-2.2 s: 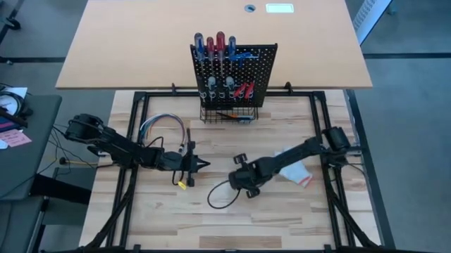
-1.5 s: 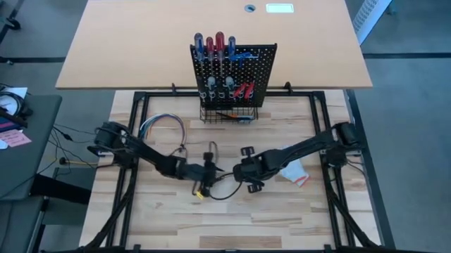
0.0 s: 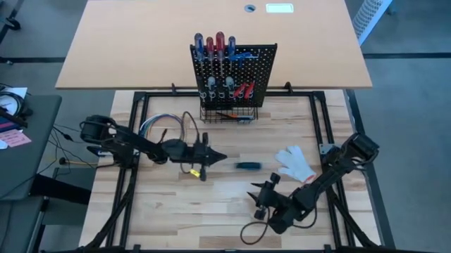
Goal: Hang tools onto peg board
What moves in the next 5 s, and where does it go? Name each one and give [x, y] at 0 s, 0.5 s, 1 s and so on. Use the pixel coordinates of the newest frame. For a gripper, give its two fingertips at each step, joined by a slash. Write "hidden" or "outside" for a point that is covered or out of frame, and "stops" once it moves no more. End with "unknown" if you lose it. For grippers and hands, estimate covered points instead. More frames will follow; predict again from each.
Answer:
blue and black screwdriver: [236, 166] [227, 168] [223, 169] [223, 172] [225, 168] [229, 157] [233, 159] [235, 164] [239, 135] [247, 85] [251, 54]
robot's left gripper: [227, 156]/[227, 156] [215, 164]/[215, 164] [200, 165]/[199, 172] [200, 171]/[200, 172] [203, 162]/[203, 162] [210, 159]/[210, 159] [218, 164]/[218, 164] [218, 167]/[218, 167] [222, 165]/[222, 169] stops
robot's right gripper: [248, 191]/[251, 183] [246, 192]/[251, 180] [247, 194]/[251, 182] [247, 195]/[252, 183] [249, 199]/[253, 187] [234, 188]/[237, 175] [222, 175]/[224, 162] [215, 169]/[216, 164] [224, 149]/[224, 149] [249, 85]/[249, 85] [245, 76]/[245, 76]

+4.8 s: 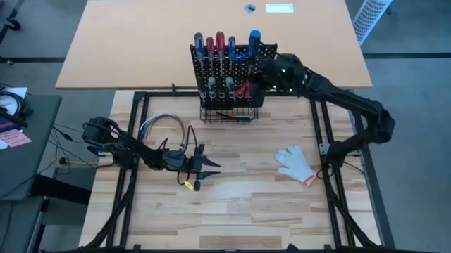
robot's left gripper: [221, 167]/[221, 172] [221, 167]/[221, 173] [221, 167]/[221, 173] [221, 167]/[221, 173] [221, 167]/[220, 173] [220, 168]/[220, 173] [210, 163]/[210, 168] [195, 143]/[195, 143] [175, 136]/[175, 136] [175, 139]/[175, 139] [176, 140]/[176, 140]
robot's right gripper: [247, 77]/[247, 77] [247, 75]/[247, 75] [249, 73]/[249, 73] [253, 74]/[253, 74] [254, 80]/[258, 76] [263, 98]/[268, 90] [269, 127]/[271, 121] [264, 153]/[263, 148] [274, 149]/[273, 147] [285, 160]/[285, 159] [288, 156]/[288, 156]

